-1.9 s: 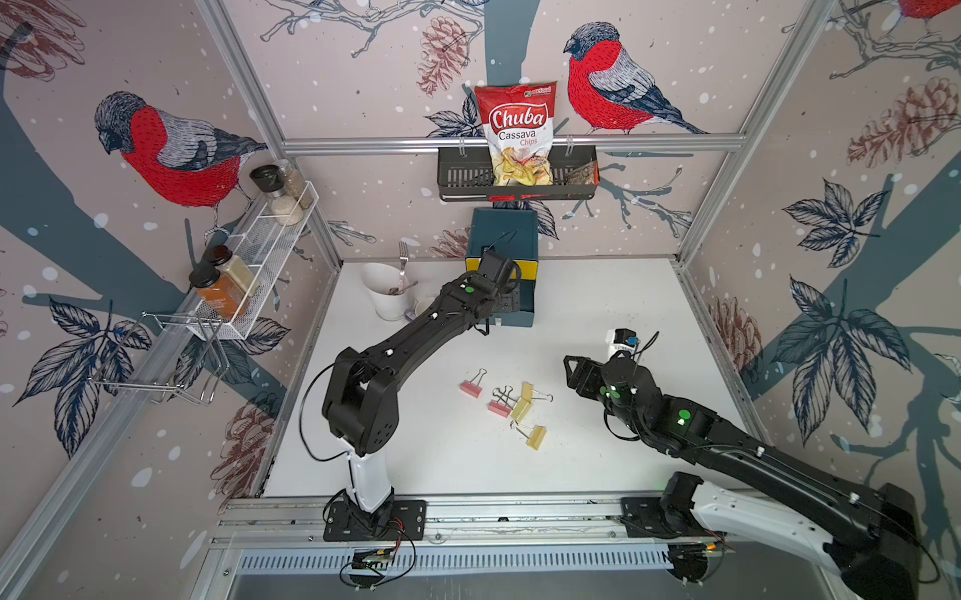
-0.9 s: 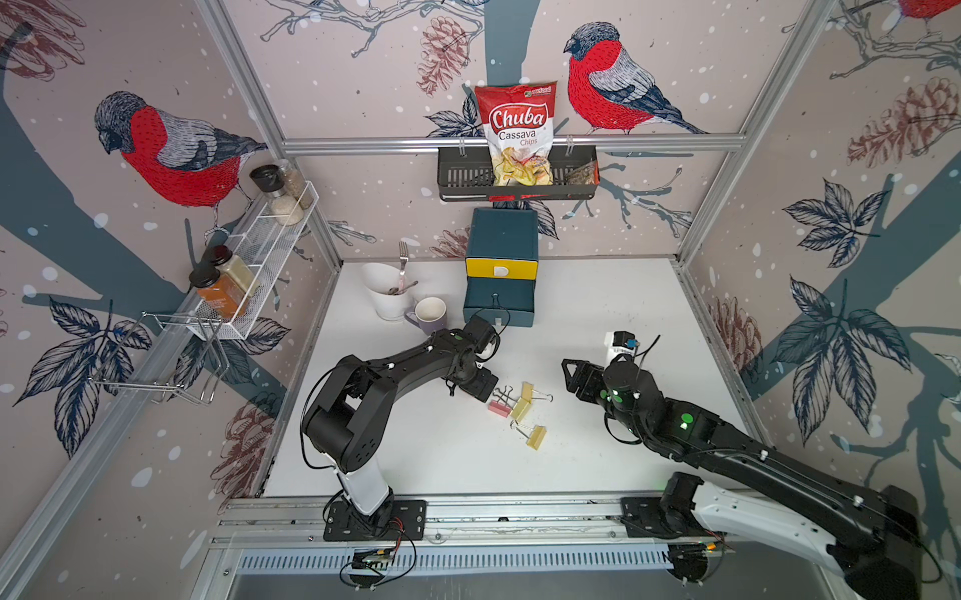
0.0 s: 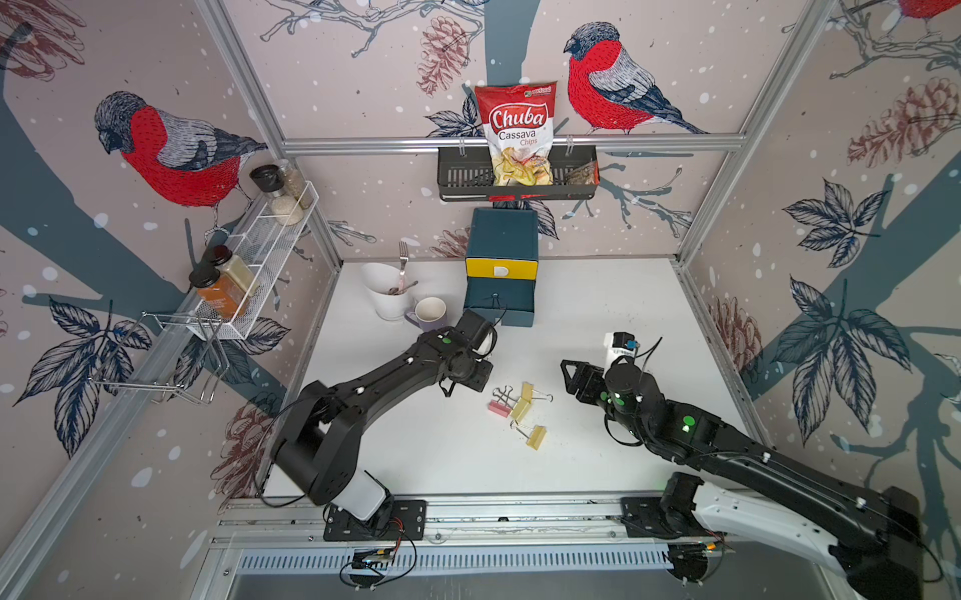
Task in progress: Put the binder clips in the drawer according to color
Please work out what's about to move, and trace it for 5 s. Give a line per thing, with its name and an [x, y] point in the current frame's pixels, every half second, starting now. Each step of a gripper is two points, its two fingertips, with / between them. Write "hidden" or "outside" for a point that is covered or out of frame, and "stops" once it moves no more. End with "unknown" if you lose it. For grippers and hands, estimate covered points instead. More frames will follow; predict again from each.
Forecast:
robot's left gripper: [469, 372]/[486, 380] [493, 312]/[511, 315] [489, 300]/[507, 302] [481, 298]/[500, 300] [477, 303]/[506, 304] [481, 409]/[507, 420] [479, 414]/[506, 427] [488, 405]/[508, 413] [481, 399]/[499, 406] [478, 360]/[499, 364] [509, 301]/[528, 304]

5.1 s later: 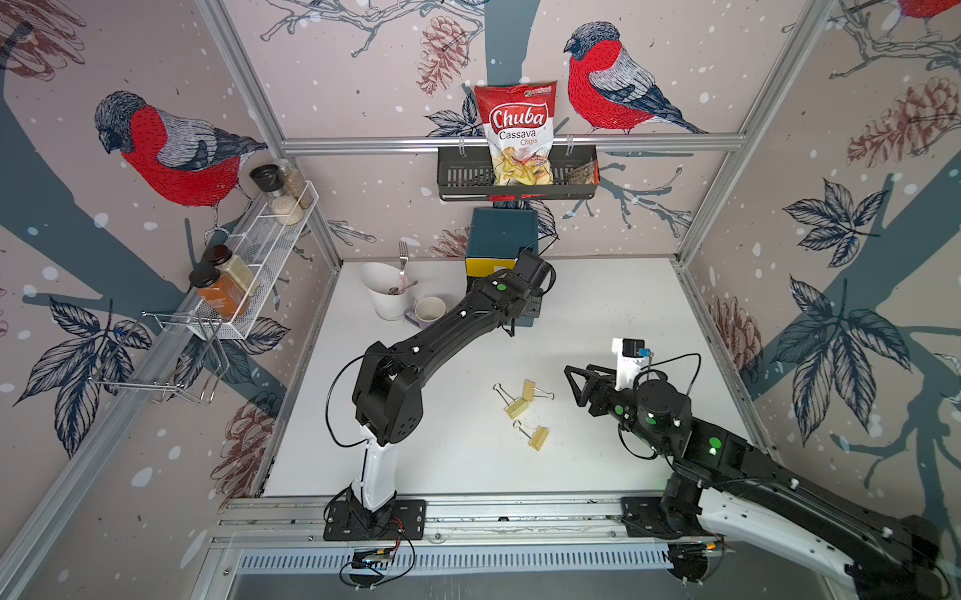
teal drawer: [499, 304] [499, 304] [499, 304] [499, 304] [499, 301] [500, 291] stops
robot's left gripper: [513, 296]/[532, 300] [512, 299]/[530, 302] [496, 297]/[523, 297] [480, 346]/[493, 340] [487, 319]/[496, 313] [494, 302]/[499, 298] [494, 296]/[498, 291] [492, 293]/[497, 286] [493, 309]/[498, 301] stops

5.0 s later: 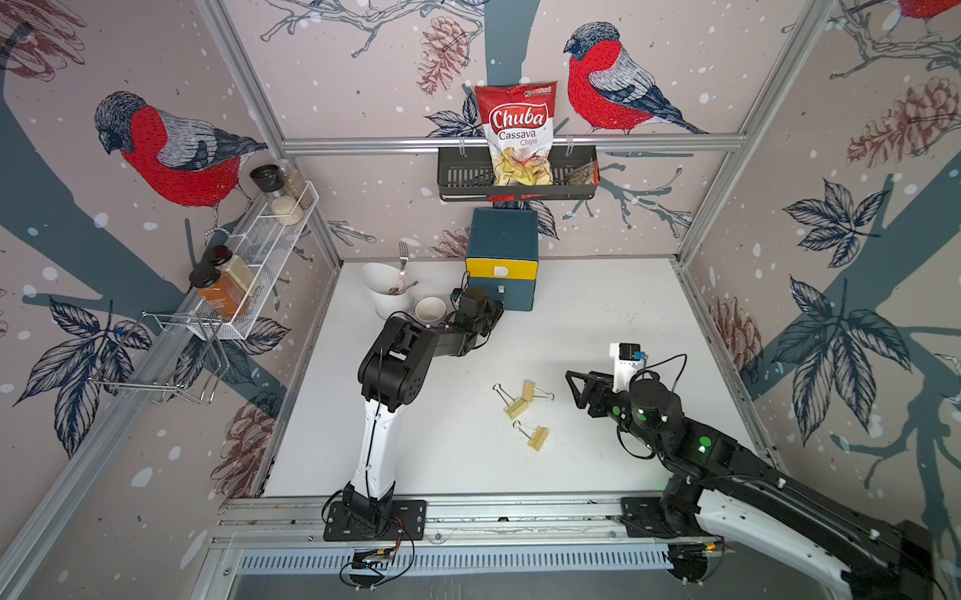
teal drawer: [500, 300] [500, 300] [500, 302] [500, 308] [500, 318] stops
robot's left gripper: [499, 310]/[503, 304] [500, 306]/[502, 303] [500, 305]/[500, 305] [500, 317]/[501, 317] [497, 339]/[497, 338] [499, 341]/[499, 340] [496, 350]/[505, 338] [489, 353]/[500, 340] [473, 350]/[487, 338] [452, 358]/[468, 353] [445, 364]/[462, 363]
robot's right gripper: [567, 374]/[590, 374] [567, 375]/[589, 376] [566, 377]/[587, 378] [563, 376]/[585, 377] [547, 390]/[574, 386] [524, 436]/[551, 418] [522, 450]/[546, 427] [523, 453]/[543, 434] [524, 451]/[539, 438] [514, 390]/[532, 382] [500, 319]/[519, 317]

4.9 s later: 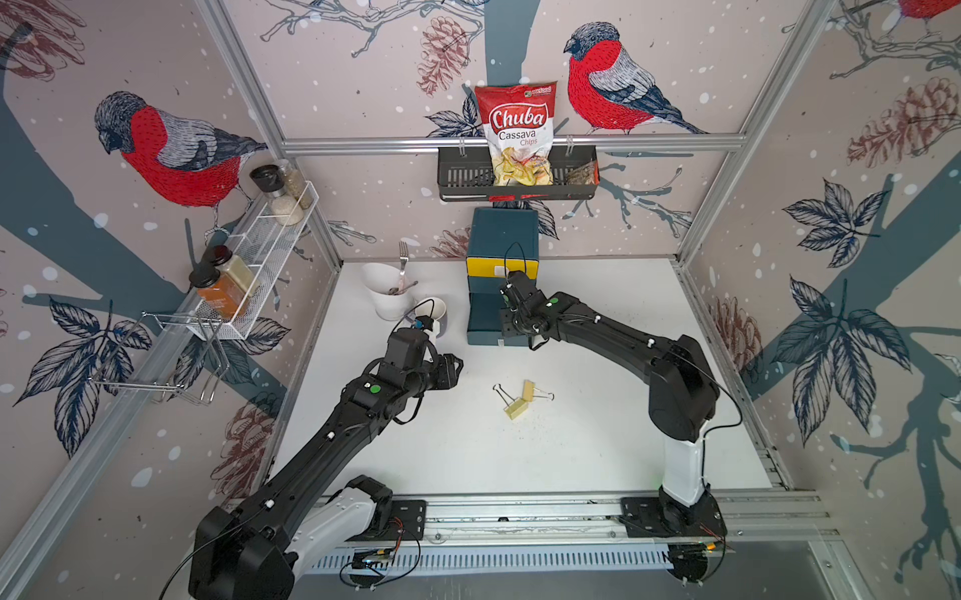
yellow binder clip: [514, 405] [514, 405] [514, 405] [514, 405] hidden hidden [506, 354] hidden hidden [499, 324] [499, 324]
robot's right gripper: [502, 323]/[520, 320] [501, 318]/[519, 317] [498, 333]/[525, 329] [505, 418]/[533, 402] [502, 419]/[527, 404] [505, 420]/[521, 411] [499, 376]/[517, 370] [495, 325]/[512, 323] [490, 324]/[512, 323] [502, 338]/[529, 328] [525, 389]/[544, 359]

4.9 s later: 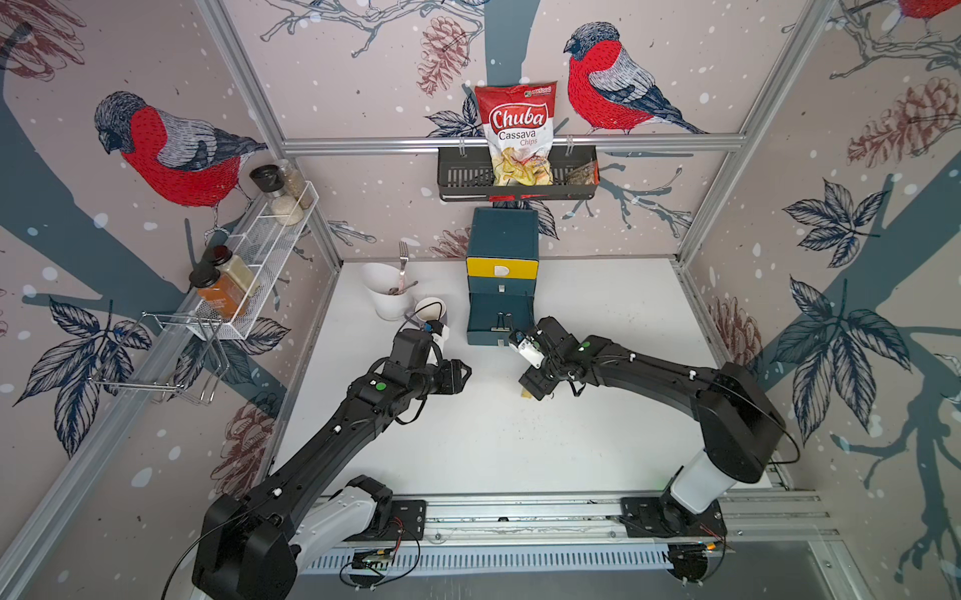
yellow binder clip: [533, 388] [533, 388] hidden hidden hidden hidden [479, 324] [479, 324] [479, 324] [479, 324] [479, 304]
robot's left gripper: [453, 371]/[471, 371] [453, 371]/[471, 371] [453, 371]/[471, 371] [453, 371]/[471, 371] [463, 386]/[478, 383] [473, 392]/[485, 388] [471, 382]/[483, 378] [443, 377]/[456, 371] [430, 377]/[444, 371] stops
robot's right gripper: [525, 385]/[545, 359] [530, 405]/[539, 373] [520, 399]/[525, 380] [523, 389]/[528, 372] [491, 331]/[500, 315] [482, 317]/[493, 303] [480, 317]/[501, 298] [503, 337]/[522, 336] [508, 344]/[515, 347] [509, 337]/[513, 340] [505, 311]/[508, 314]

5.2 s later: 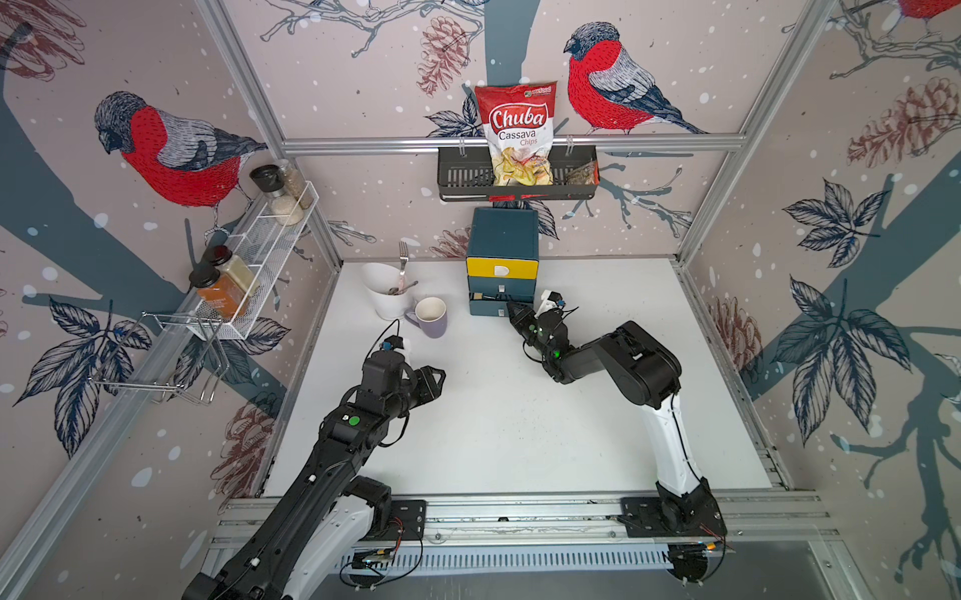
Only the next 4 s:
robot's left gripper: [430, 379]/[445, 374] [431, 379]/[445, 373] [430, 379]/[446, 372] [394, 362]/[427, 345] [350, 368]/[389, 352] [356, 361]/[393, 349] [359, 349]/[395, 339] [363, 344]/[399, 336] unknown
robot's right gripper: [507, 302]/[510, 306] [508, 301]/[510, 303] [511, 301]/[513, 303] [572, 285]/[590, 305] [647, 335]/[686, 354] [649, 348]/[687, 362] [649, 338]/[687, 350] [649, 330]/[687, 343] unknown

